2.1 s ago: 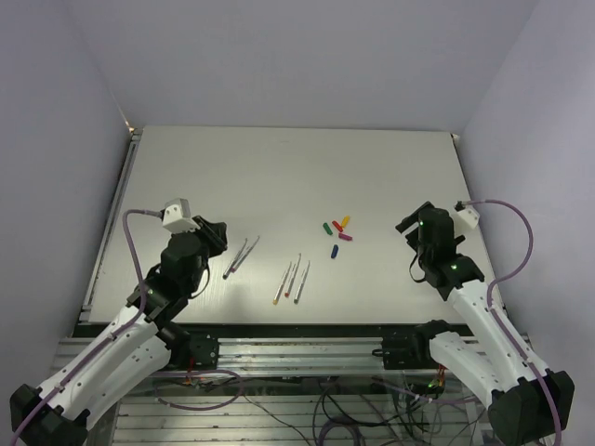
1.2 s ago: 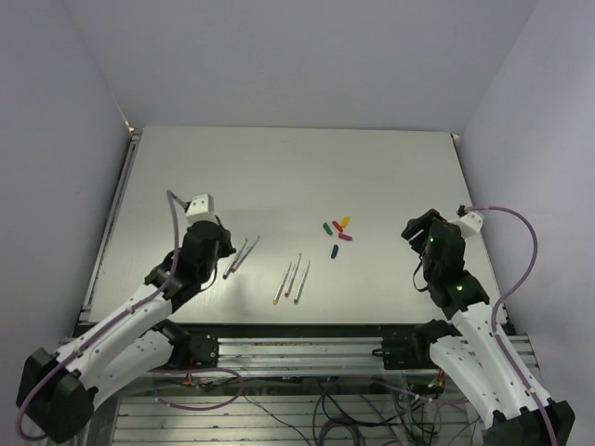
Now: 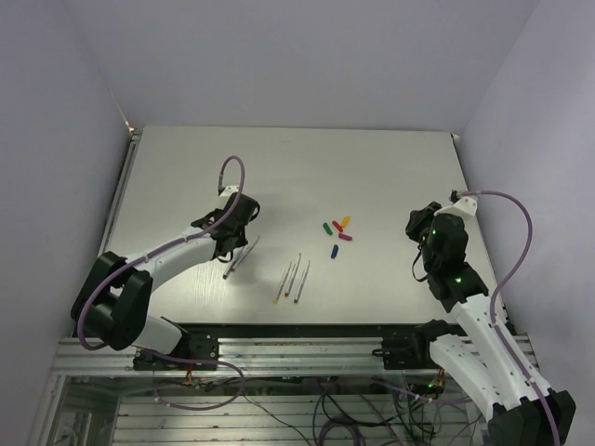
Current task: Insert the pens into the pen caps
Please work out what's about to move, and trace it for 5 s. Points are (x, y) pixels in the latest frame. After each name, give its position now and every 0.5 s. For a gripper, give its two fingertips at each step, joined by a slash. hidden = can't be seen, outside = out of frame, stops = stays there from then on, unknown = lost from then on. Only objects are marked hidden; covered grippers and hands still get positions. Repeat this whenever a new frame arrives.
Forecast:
robot's left gripper: (229, 237)/(236, 237) (231, 248)/(239, 249) (232, 252)/(240, 253) (230, 256)/(237, 257) (229, 263)/(236, 263) (235, 264)/(235, 264) (238, 261)/(238, 261) (239, 255)/(239, 255) (243, 261)/(243, 261) stops
robot's right gripper: (413, 211)/(417, 213) (418, 212)/(420, 213) (415, 215)/(417, 216) (413, 220)/(415, 221) (412, 220)/(414, 221) (409, 224)/(410, 224) (390, 238)/(390, 238) (343, 247)/(350, 248) (328, 239)/(335, 240) (333, 246)/(342, 247) (332, 247)/(339, 248)

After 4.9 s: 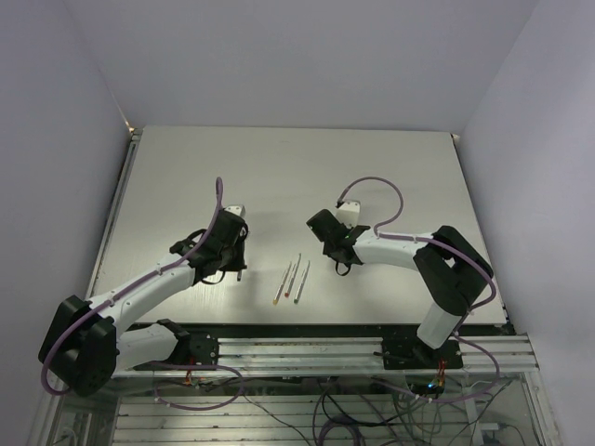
white pen with blue end: (242, 258) (243, 259) (240, 252) (226, 233) (211, 236) (211, 235) (222, 234) (246, 241) (247, 227) (250, 214) (276, 228)
white pen with magenta end: (239, 251) hidden hidden hidden (218, 237) (218, 237) (226, 244) (267, 248) (293, 248) (294, 248) (289, 245)
robot's left gripper: (242, 262)/(242, 262) (243, 263)/(243, 263) (239, 259)/(239, 259) (217, 232)/(217, 232) (199, 236)/(199, 236) (203, 237)/(203, 237) (220, 239)/(220, 239) (249, 249)/(249, 249) (247, 233)/(247, 233) (249, 219)/(249, 219) (272, 233)/(272, 233)
robot's right gripper: (332, 247)/(340, 248) (338, 250)/(339, 250) (342, 241)/(344, 242) (351, 232)/(353, 233) (360, 235)/(362, 235) (362, 237)/(363, 238) (364, 233)/(366, 234) (369, 231)/(371, 232) (370, 232)/(371, 232) (363, 221)/(365, 221) (348, 197)/(349, 197)

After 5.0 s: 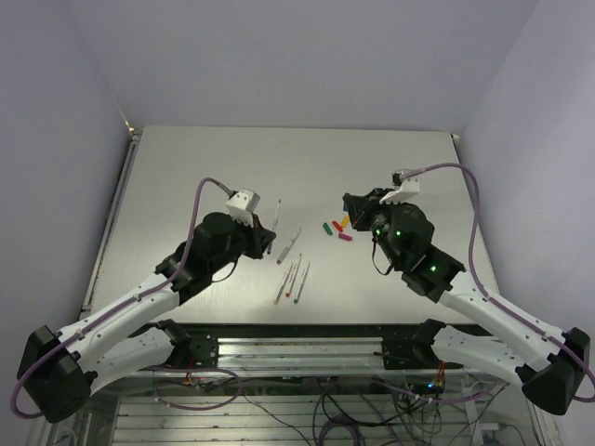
white pen with blue end: (274, 227) (310, 244) (314, 237) (317, 238) (319, 239) (320, 239) (310, 236) (248, 190) hidden hidden hidden
white pen with magenta end: (289, 245) (283, 243) (276, 238) (272, 236) hidden (252, 223) (244, 218) hidden hidden (223, 200) (221, 199)
blue pen cap: (346, 203) (338, 195) (336, 198) (333, 194) (328, 198) (326, 203) (329, 202) (360, 193) (357, 203) (355, 213) (354, 218)
robot's left gripper: (274, 234)/(274, 234) (308, 251)/(308, 251) (314, 245)/(314, 245) (317, 248)/(317, 248) (318, 247)/(318, 247) (319, 247)/(319, 247) (310, 244)/(310, 244) (250, 196)/(250, 196) (217, 191)/(217, 191) (213, 180)/(213, 180) (214, 188)/(214, 188)
robot's right gripper: (347, 196)/(349, 196) (340, 187)/(342, 187) (338, 192)/(339, 191) (332, 189)/(333, 188) (332, 191)/(333, 191) (328, 196)/(329, 195) (331, 195)/(332, 194) (362, 187)/(363, 186) (360, 202)/(361, 202) (357, 210)/(358, 209) (355, 212)/(356, 212)

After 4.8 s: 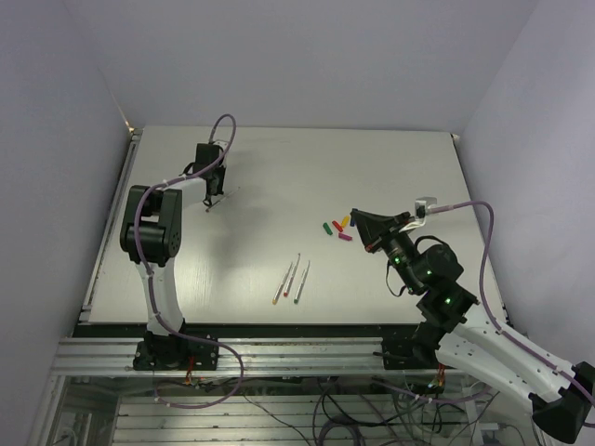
white pen with blue end: hidden (216, 192) (222, 196) (229, 200) (236, 203) (240, 205) (239, 202) (236, 196) (235, 195) (236, 201) (237, 205)
white pen with magenta end: (222, 200) (222, 198) (228, 199) (236, 200) (246, 202) (256, 203) (266, 203) (270, 203) (265, 203) stops
blue pen cap: (353, 217) (355, 218) (356, 218) (357, 218) (356, 219) (354, 218) (353, 215) (354, 210) (356, 205) stops
robot's left gripper: (214, 188)/(214, 188) (217, 195)/(217, 195) (225, 201)/(225, 201) (232, 213)/(232, 213) (238, 214)/(238, 214) (242, 213)/(242, 213) (241, 212)/(241, 212) (238, 199)/(238, 199) (237, 201)/(237, 201) (238, 208)/(238, 208) (238, 213)/(238, 213)
robot's right gripper: (355, 211)/(356, 211) (357, 211)/(359, 211) (357, 211)/(359, 211) (362, 211)/(363, 211) (359, 212)/(360, 212) (357, 212)/(358, 211) (354, 210)/(355, 210) (357, 199)/(359, 199) stops

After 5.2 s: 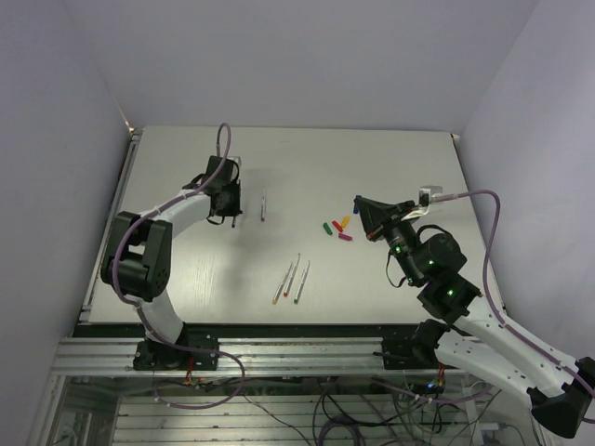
white pen with blue end: (237, 206) (279, 212) (315, 231) (335, 242) (337, 243) (336, 238) stops
blue pen cap: (356, 204) (352, 203) (355, 197) (360, 191) (354, 196) (350, 198) (346, 201) stops
robot's left gripper: (239, 213)/(239, 213) (282, 220)/(282, 220) (321, 240)/(321, 240) (333, 251)/(333, 251) (335, 249)/(335, 249) stops
robot's right gripper: (359, 198)/(360, 198) (353, 198)/(355, 198) (355, 188)/(356, 187) (366, 184)/(367, 183) (356, 190)/(357, 189) (353, 192)/(354, 191) (351, 193)/(351, 193) (343, 197)/(344, 197) stops

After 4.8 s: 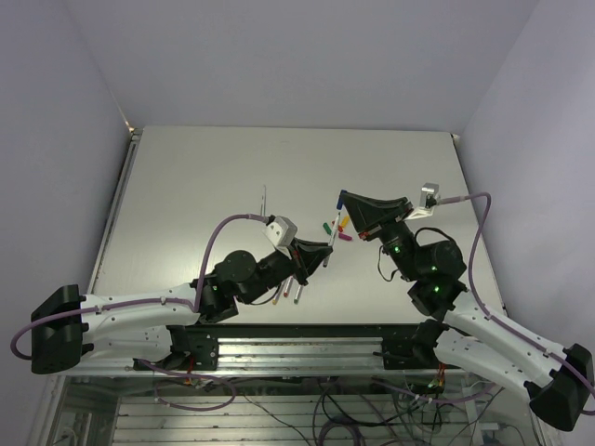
white pen with blue end: (333, 237) (333, 237) (334, 237) (334, 236) (333, 235) (331, 235) (329, 236) (323, 234) (311, 227) (270, 196) (252, 194)
blue pen cap: (341, 200) (343, 200) (344, 201) (343, 201) (341, 203) (338, 207) (334, 211) (327, 211) (314, 204) (269, 175) hidden
robot's left gripper: (332, 247)/(332, 247) (332, 247)/(332, 247) (332, 246)/(332, 246) (332, 246)/(332, 246) (332, 246)/(332, 246) (330, 242)/(330, 242) (330, 241)/(330, 241) (322, 236)/(322, 236) (312, 225)/(312, 225) (272, 203)/(272, 203) (254, 196)/(254, 196)
robot's right gripper: (343, 193)/(344, 193) (347, 193)/(348, 192) (346, 194)/(347, 193) (345, 194)/(346, 194) (344, 196)/(345, 196) (338, 206)/(339, 205) (335, 208)/(336, 207) (327, 210)/(328, 210) (323, 201)/(328, 199) (344, 189)/(357, 188) (360, 201)/(368, 203)

